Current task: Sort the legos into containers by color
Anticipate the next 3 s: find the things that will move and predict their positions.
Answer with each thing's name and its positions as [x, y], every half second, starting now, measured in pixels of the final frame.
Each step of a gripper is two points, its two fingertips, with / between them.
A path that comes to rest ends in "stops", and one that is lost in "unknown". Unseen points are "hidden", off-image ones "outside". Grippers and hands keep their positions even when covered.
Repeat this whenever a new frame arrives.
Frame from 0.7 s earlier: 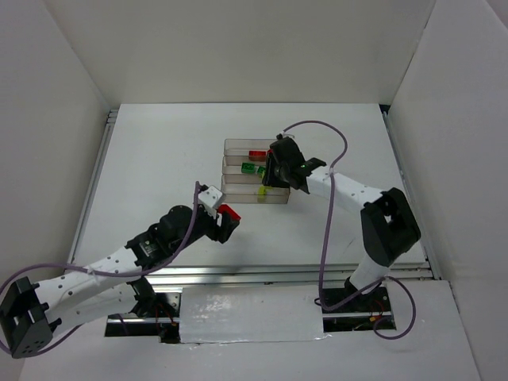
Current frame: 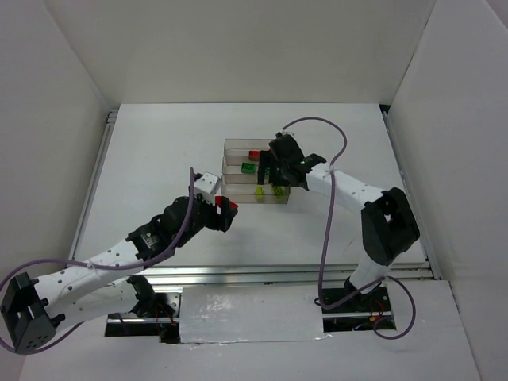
red lego brick: [226, 204] hidden hidden [239, 159] stops
robot's left gripper: [218, 201]/[237, 209] [240, 152]/[260, 155] [242, 143]/[261, 145] [234, 146]/[257, 148] [181, 137]/[211, 131] [112, 192]/[146, 181] [100, 207]/[133, 194]
robot's right gripper: [260, 180]/[284, 182] [302, 171]/[328, 179] [309, 183]/[335, 191] [309, 185]/[335, 192] [326, 181]/[354, 188] [358, 197]/[386, 203] [364, 202]/[391, 209]

